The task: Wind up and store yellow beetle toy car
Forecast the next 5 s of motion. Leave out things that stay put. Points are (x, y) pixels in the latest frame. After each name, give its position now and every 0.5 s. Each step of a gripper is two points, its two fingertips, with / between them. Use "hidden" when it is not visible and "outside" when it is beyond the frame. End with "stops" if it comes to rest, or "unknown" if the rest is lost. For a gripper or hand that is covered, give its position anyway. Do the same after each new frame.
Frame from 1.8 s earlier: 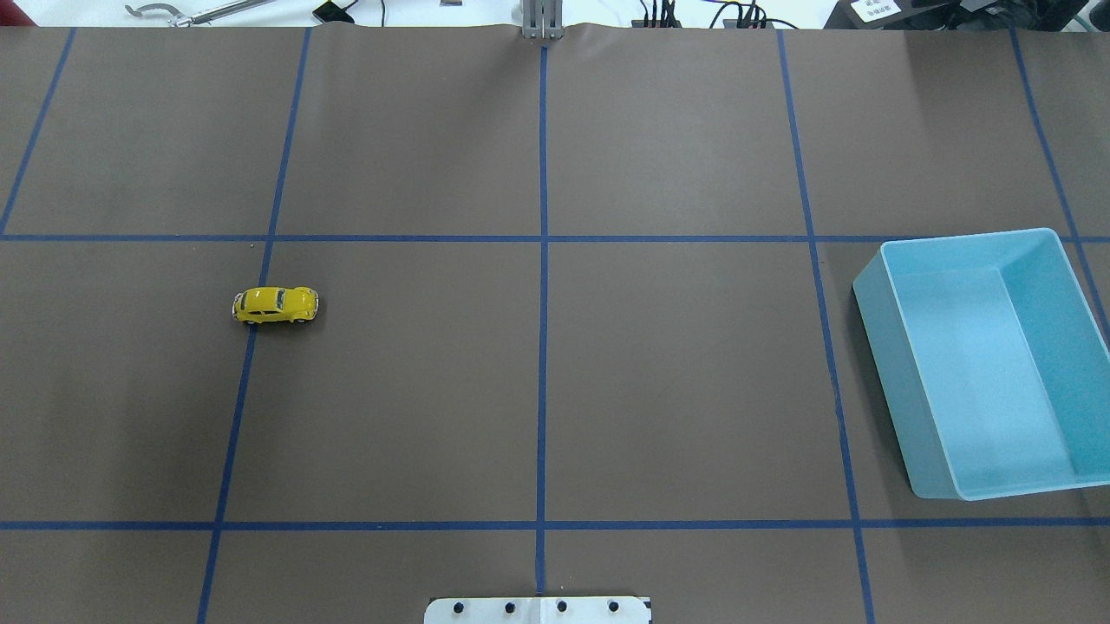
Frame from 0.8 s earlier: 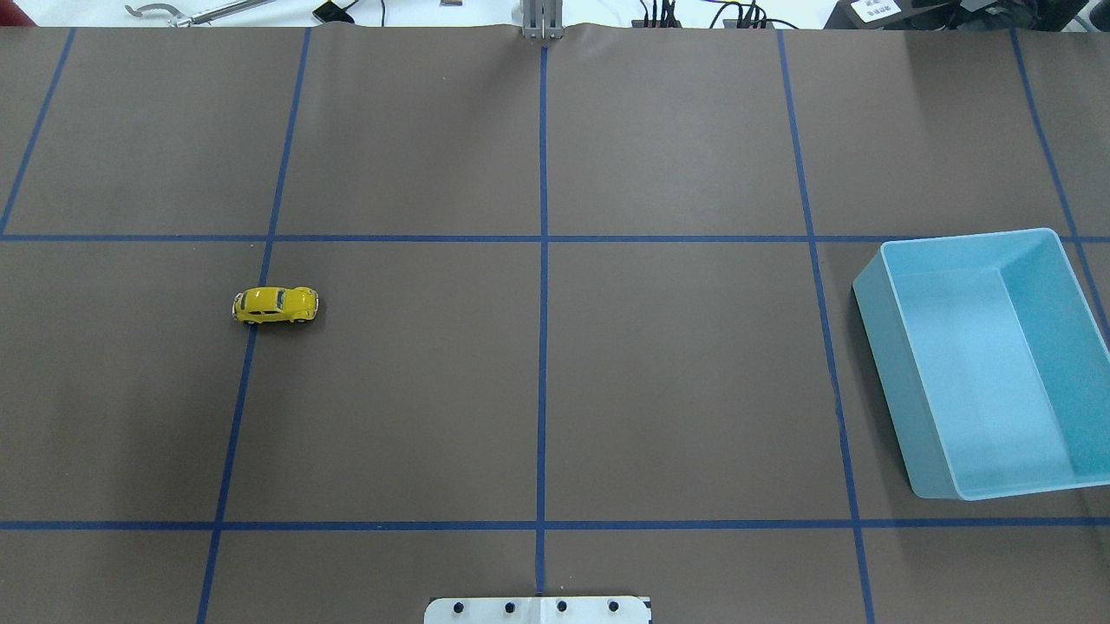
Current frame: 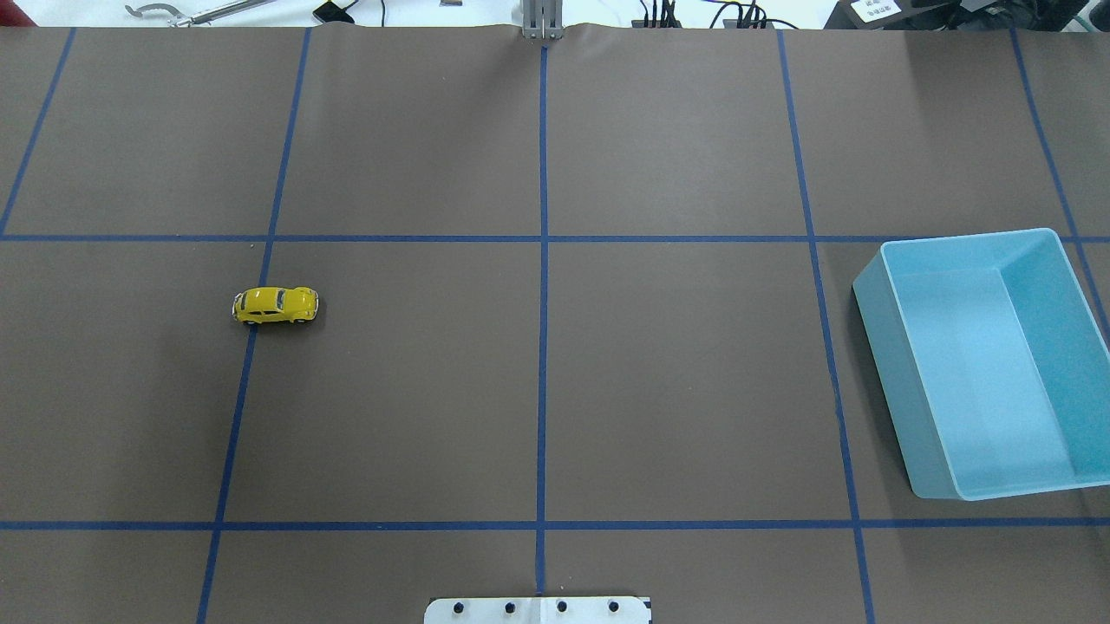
robot's left gripper: outside (67, 213)/(102, 254) (186, 243)/(210, 288) (229, 251)/(238, 307) (242, 254)/(233, 317) (231, 267)/(218, 329) (242, 276)/(229, 336) (257, 268)/(243, 325) (268, 269)/(254, 326) (270, 277)/(254, 333) (270, 280)/(256, 332)

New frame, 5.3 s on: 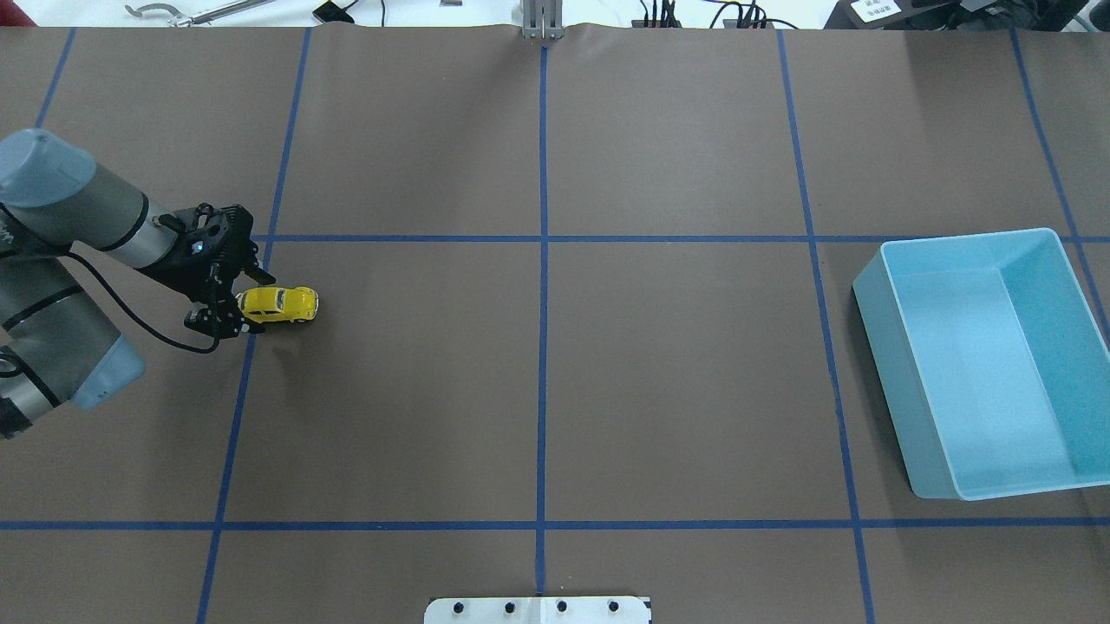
yellow beetle toy car: (277, 305) (279, 305) (279, 304) (278, 302) (276, 300) (275, 295) (272, 296) (271, 301) (268, 306) (262, 311) (256, 315)
robot's left gripper: (270, 283)/(260, 329) (271, 288)/(262, 326) (270, 292)/(264, 320) (270, 288)/(263, 316) (270, 286)/(263, 315) (269, 283)/(263, 311) (265, 284)/(260, 312) (265, 286)/(260, 315) (262, 294)/(256, 322) (258, 299)/(251, 326) (251, 302)/(244, 330)

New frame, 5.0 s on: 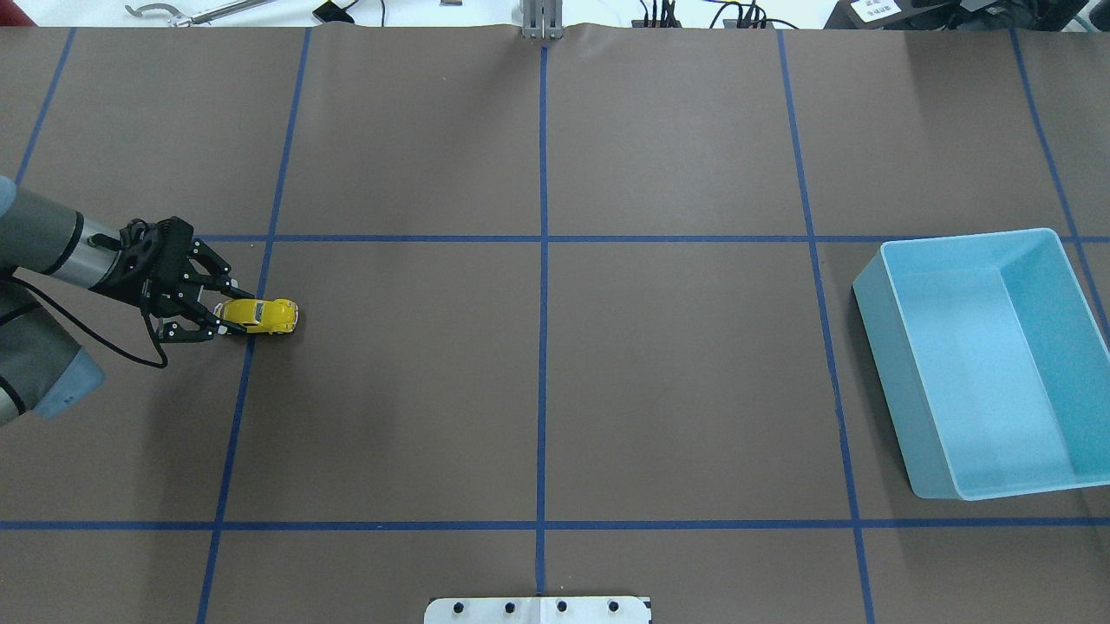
yellow beetle toy car: (257, 315) (244, 312) (236, 313) (255, 303) (273, 294) (282, 297) (281, 304) (276, 310) (269, 315) (262, 318) (255, 319)
robot's left gripper: (251, 302)/(244, 330) (238, 297)/(231, 325) (229, 300)/(222, 328) (236, 296)/(229, 324) (266, 277)/(259, 306) (277, 283)/(270, 311) (275, 288)/(268, 316) (271, 295)/(263, 323) (265, 302)/(256, 330) (258, 302)/(250, 330) (249, 303)/(241, 331)

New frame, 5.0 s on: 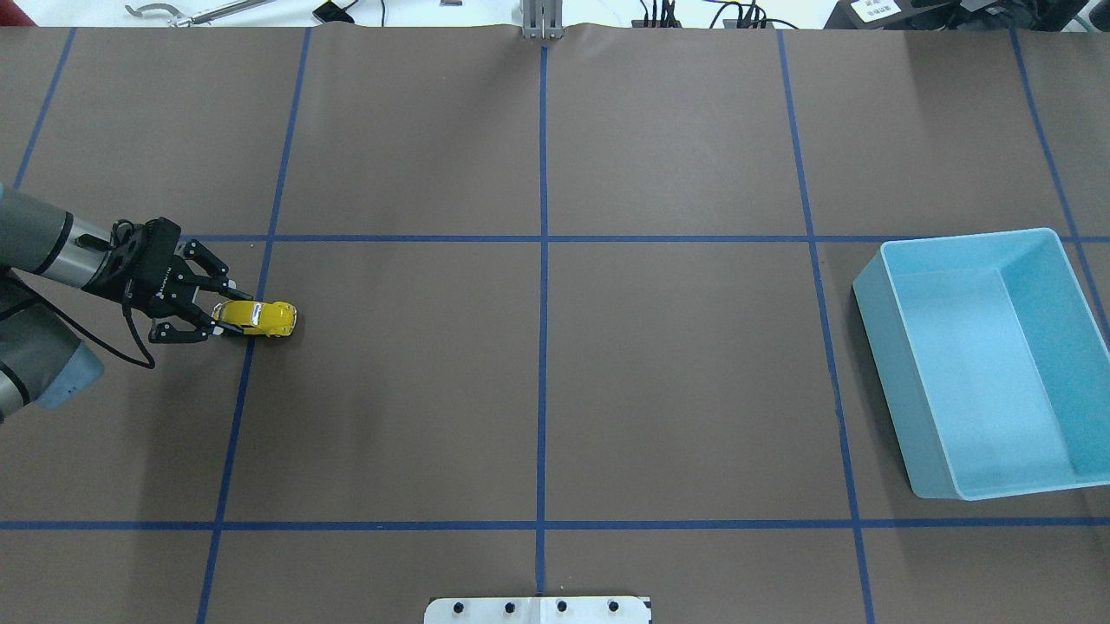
yellow beetle toy car: (255, 319) (242, 322) (230, 323) (272, 325) (352, 327) (432, 329) (468, 329) (477, 329) stops
robot's left gripper: (250, 303)/(242, 331) (237, 307)/(229, 335) (227, 309)/(218, 337) (214, 308)/(205, 337) (202, 289)/(184, 347) (200, 286)/(182, 344) (178, 263)/(167, 319) (114, 231)/(121, 280) (13, 218)/(44, 258) outside outside
robot's right gripper: outside outside outside outside outside outside outside outside outside outside (981, 193)/(1036, 161)

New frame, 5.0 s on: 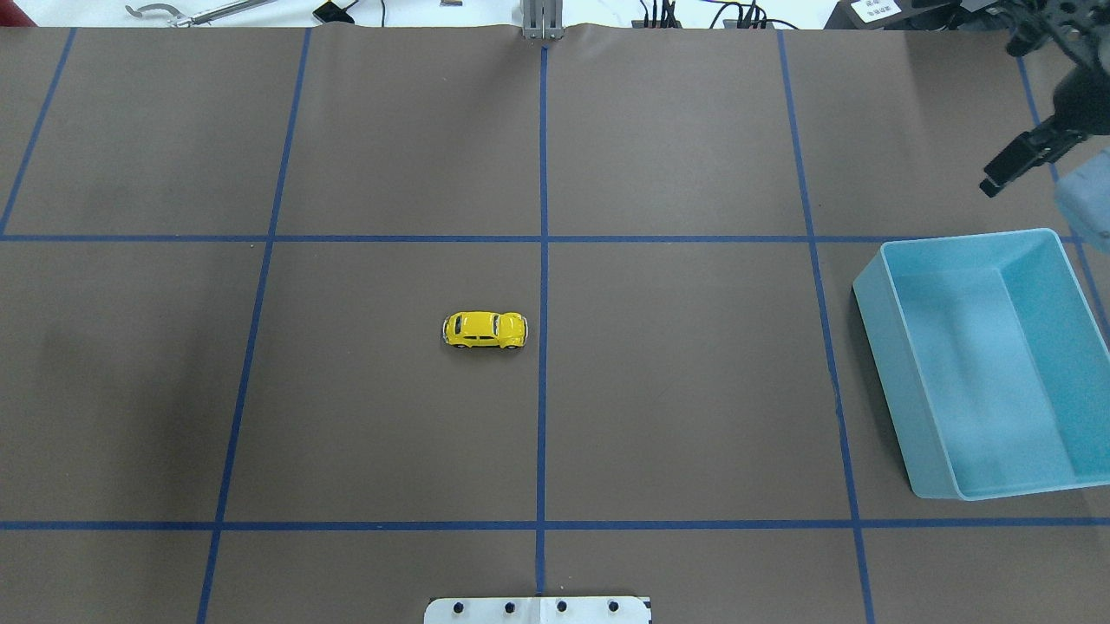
robot's right gripper: (986, 194)/(1041, 162) (852, 210)/(894, 163) (781, 233)/(815, 179) (698, 262)/(726, 206) (633, 280)/(655, 221) (603, 299)/(616, 235) (555, 300)/(562, 236) (519, 297)/(526, 238) (500, 329)/(506, 272) (482, 355)/(487, 297) (481, 367)/(484, 308)

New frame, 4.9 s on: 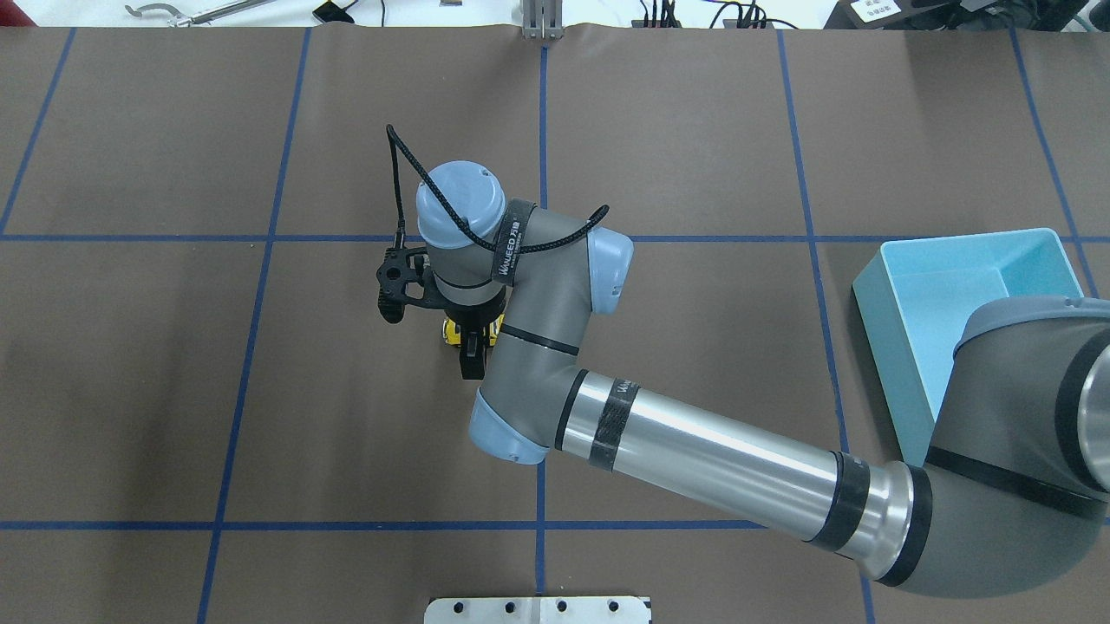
yellow beetle toy car: (484, 329) (484, 329) (487, 326) (513, 299) (538, 272) (586, 242) (664, 207) (742, 173) (826, 195) (912, 238) (996, 281)
robot's right gripper: (478, 368)/(481, 309) (492, 360)/(494, 302) (496, 360)/(497, 308) (495, 350)/(495, 317) (518, 310)/(516, 279) (603, 246)/(602, 215) (685, 199)/(686, 167) (755, 184)/(758, 151) (864, 210)/(865, 176) (969, 258)/(966, 224) (1011, 312)/(1007, 278)

